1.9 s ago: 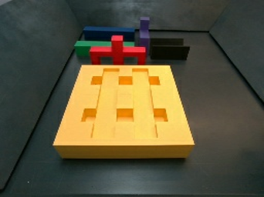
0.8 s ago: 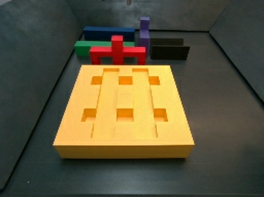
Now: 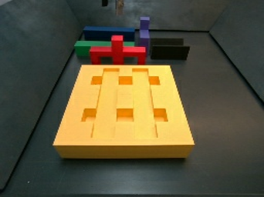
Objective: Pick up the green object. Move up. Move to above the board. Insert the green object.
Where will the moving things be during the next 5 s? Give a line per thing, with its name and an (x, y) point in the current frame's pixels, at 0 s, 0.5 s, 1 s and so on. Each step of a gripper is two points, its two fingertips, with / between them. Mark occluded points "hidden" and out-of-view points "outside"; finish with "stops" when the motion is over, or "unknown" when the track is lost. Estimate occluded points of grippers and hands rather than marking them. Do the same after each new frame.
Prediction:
green rectangular bar: (105, 49) (105, 49) (105, 49) (105, 49) (105, 49) (105, 49) (104, 50) (104, 50) (105, 49) (105, 48) (105, 41)
robot gripper: (105, 6)/(120, 15) (108, 9)/(114, 18) (106, 22)/(111, 26) (104, 36)/(107, 33) (103, 47)/(104, 39) (104, 50)/(105, 43) (105, 52)/(105, 46) (106, 54)/(106, 48) (107, 53)/(107, 47) (108, 52)/(108, 46) (107, 45)/(107, 39)

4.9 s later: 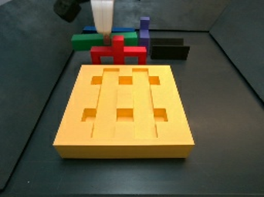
green rectangular bar: (105, 41) hidden hidden hidden hidden hidden hidden hidden (96, 23) (95, 58) (102, 86)
robot gripper: (107, 45)/(107, 39) outside outside outside outside outside outside outside (86, 20)/(112, 21) (86, 52)/(110, 53) (93, 78)/(116, 80)

